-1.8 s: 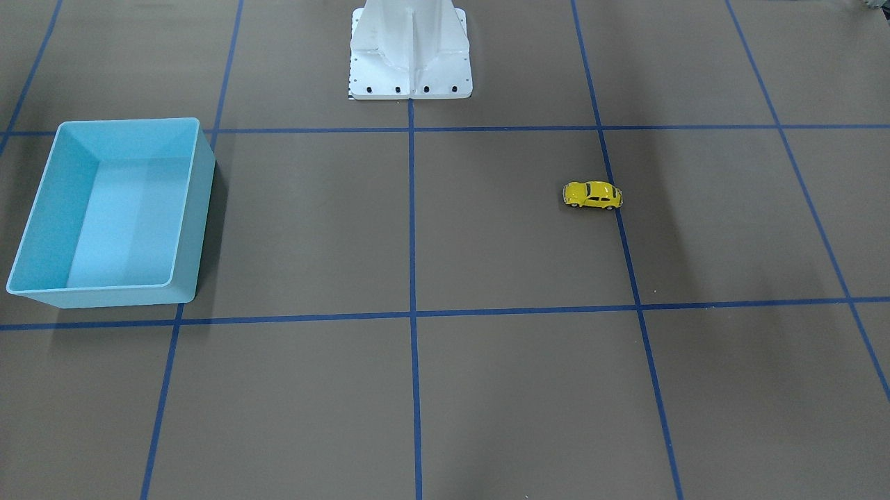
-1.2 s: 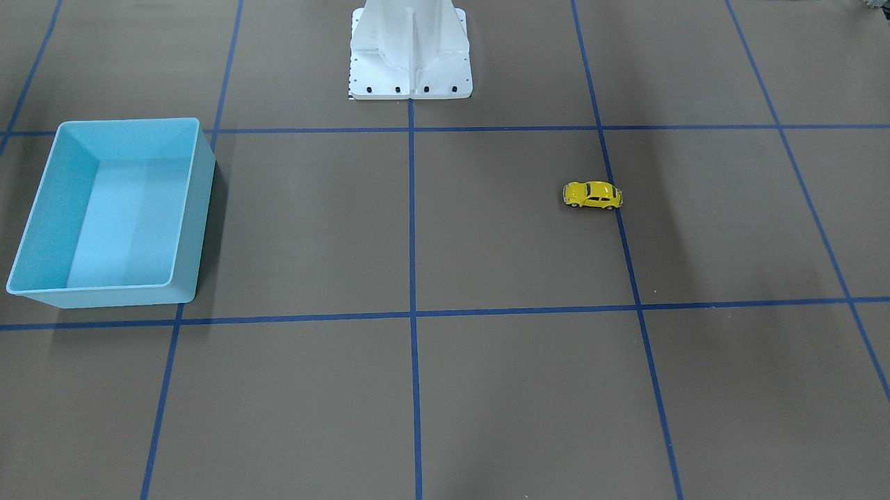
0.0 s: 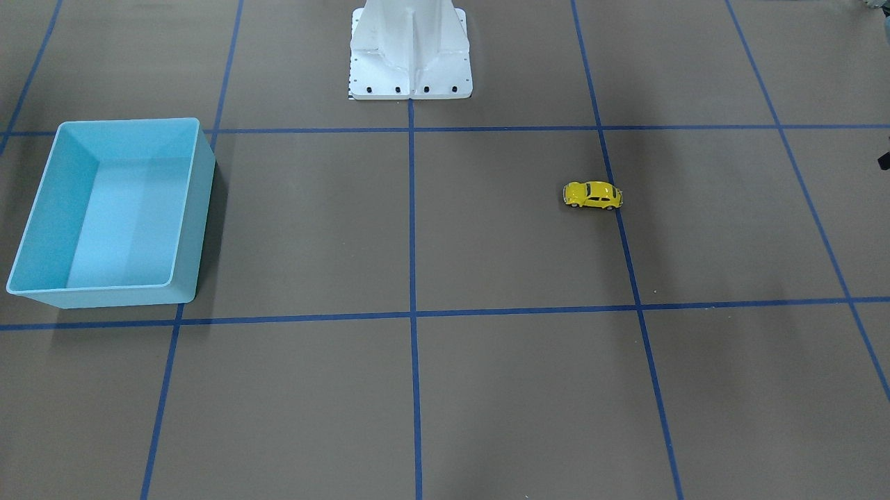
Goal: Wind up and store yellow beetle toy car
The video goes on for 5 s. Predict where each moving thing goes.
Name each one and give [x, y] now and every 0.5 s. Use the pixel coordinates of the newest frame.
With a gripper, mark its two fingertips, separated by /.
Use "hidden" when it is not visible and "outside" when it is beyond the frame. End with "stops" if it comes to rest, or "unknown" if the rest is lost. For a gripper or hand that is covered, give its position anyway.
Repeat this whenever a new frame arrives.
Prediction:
robot's left gripper: outside/[879, 167] [822, 195]/[774, 172] [683, 192]/[648, 156] [605, 185]/[582, 147] [604, 189]/[597, 152] [604, 195]/[599, 158] [592, 203]/[584, 166] [577, 198]/[573, 163] [576, 200]/[576, 166] [579, 204]/[578, 171] [585, 210]/[581, 177]

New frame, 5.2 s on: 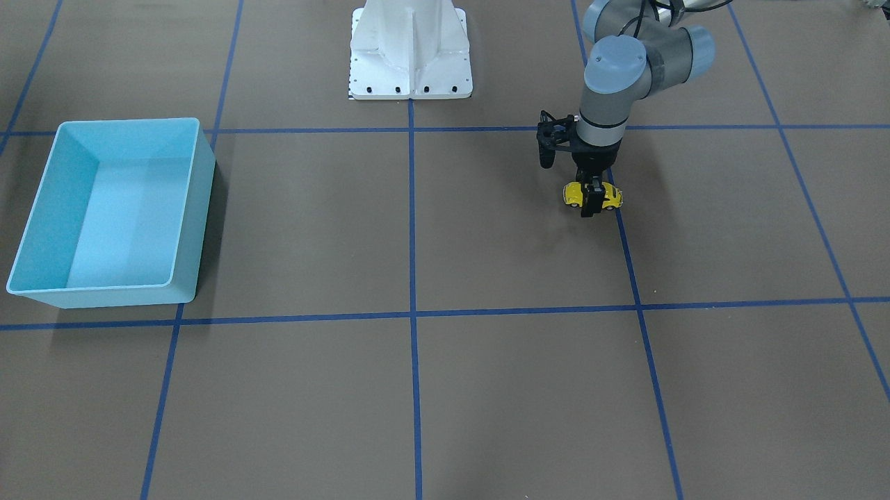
robot's left gripper: [585, 213]/[581, 180] [578, 211]/[574, 180] [578, 208]/[576, 179] [578, 207]/[576, 182] [578, 204]/[576, 185] [584, 210]/[581, 190] [575, 214]/[572, 194] [572, 214]/[569, 193] [577, 215]/[573, 194] stops

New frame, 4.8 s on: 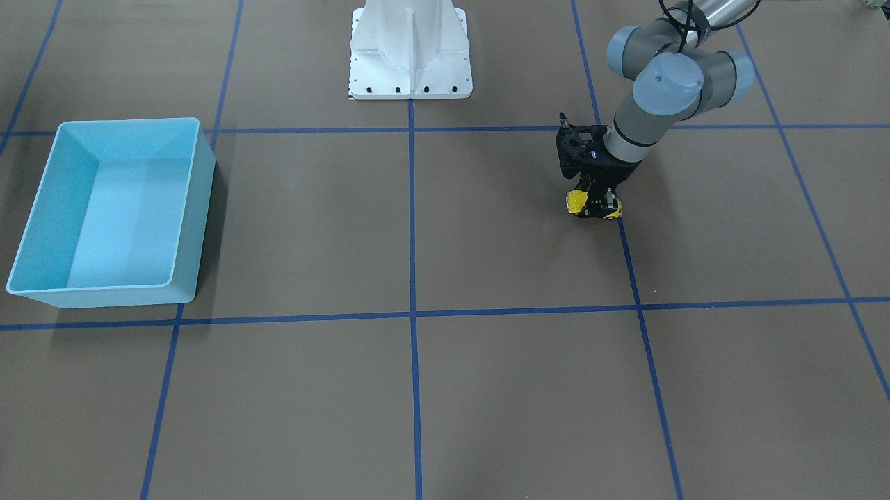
yellow beetle toy car: [594, 204] [597, 204] [599, 204] [602, 204] [614, 203] [623, 202] [631, 201] [637, 201] [645, 200] [653, 199] [660, 199]
robot's left gripper: [581, 214]/[577, 193] [582, 214]/[578, 193] [584, 214]/[581, 194] [593, 213]/[589, 192] [602, 213]/[597, 193] [610, 213]/[606, 193] [618, 212]/[613, 191] [624, 212]/[619, 191] [632, 211]/[627, 190] [639, 208]/[634, 188] [645, 210]/[640, 190]

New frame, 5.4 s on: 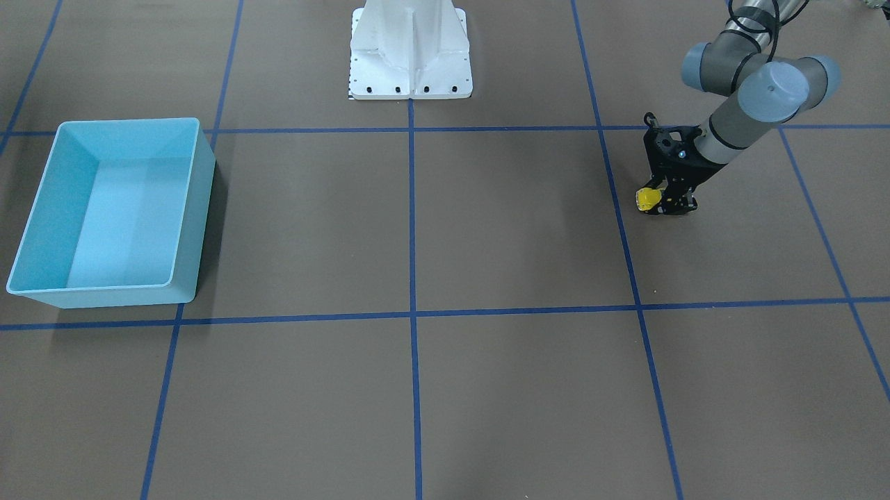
yellow beetle toy car: [665, 200] [541, 195] [417, 190] [306, 185] [249, 182] stops
robot's left gripper: [649, 211]/[645, 190] [659, 219]/[650, 183] [701, 228]/[685, 189] [818, 232]/[780, 195] outside/[869, 187] outside outside outside stops
robot's right gripper: outside outside outside outside outside outside [117, 150]/[50, 187] [179, 154]/[148, 199] [226, 163]/[214, 206] [233, 149]/[225, 190] [240, 151]/[234, 190]

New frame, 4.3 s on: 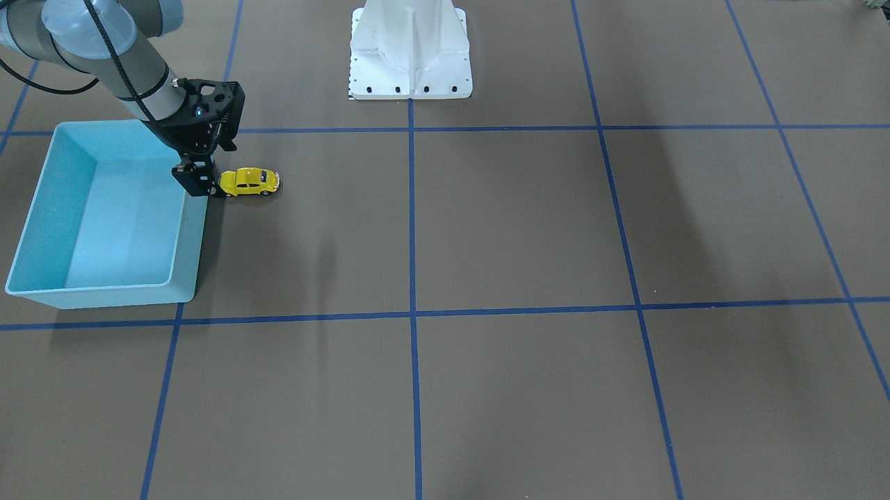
yellow beetle toy car: [249, 182] [249, 182] [249, 182] [250, 181] [251, 179] [249, 178] [196, 177] [143, 177] [91, 177] [97, 200] [105, 216]
robot's right gripper: [233, 153]/[223, 195] [236, 150]/[229, 190] [245, 152]/[239, 190] [252, 153]/[247, 191] [254, 154]/[250, 192] [259, 168]/[257, 191] [254, 158]/[250, 178] [183, 142]/[170, 165] [100, 169]/[89, 194] [100, 204]/[95, 228] [119, 208]/[115, 231]

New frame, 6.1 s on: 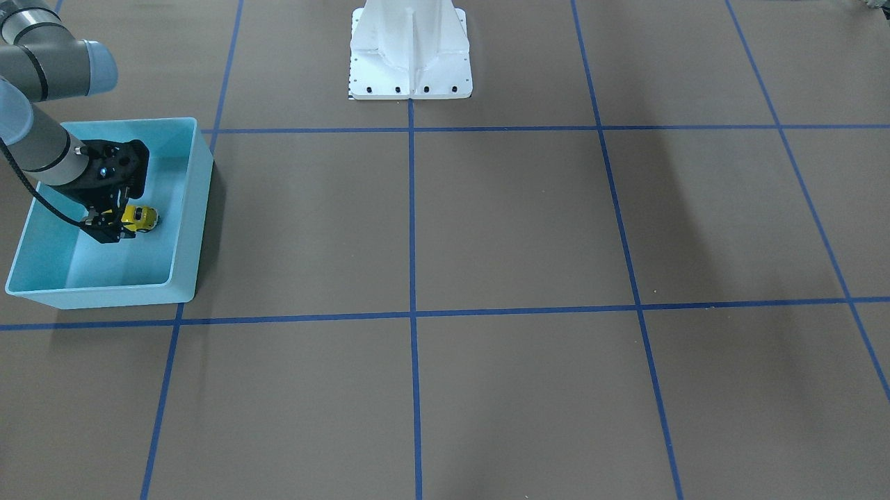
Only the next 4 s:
robot's right gripper: [137, 182]/[130, 227] [50, 169]/[19, 218] outside outside outside stops

